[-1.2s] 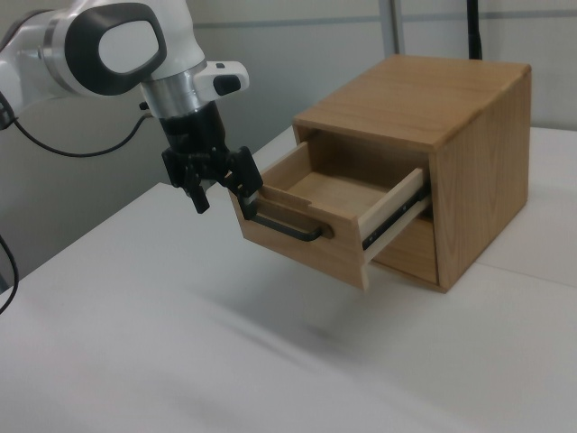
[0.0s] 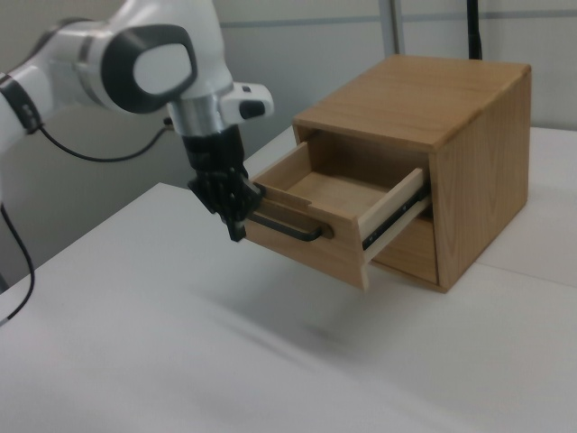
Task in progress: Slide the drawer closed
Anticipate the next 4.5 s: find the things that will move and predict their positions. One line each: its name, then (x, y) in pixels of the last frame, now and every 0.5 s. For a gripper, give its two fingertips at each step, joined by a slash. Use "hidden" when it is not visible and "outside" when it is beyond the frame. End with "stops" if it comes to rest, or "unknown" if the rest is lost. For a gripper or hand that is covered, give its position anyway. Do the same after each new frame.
wooden drawer with black handle: (344, 192) (350, 187) (356, 182) (371, 169) (392, 152) (398, 146) (402, 143) stops
gripper: (241, 237)/(241, 237) (267, 263)/(267, 263) (295, 244)/(295, 244) (313, 224)/(313, 224) (344, 208)/(344, 208) (360, 200)/(360, 200) (369, 196)/(369, 196) (368, 199)/(368, 199) (359, 185)/(359, 185) (319, 174)/(319, 174)

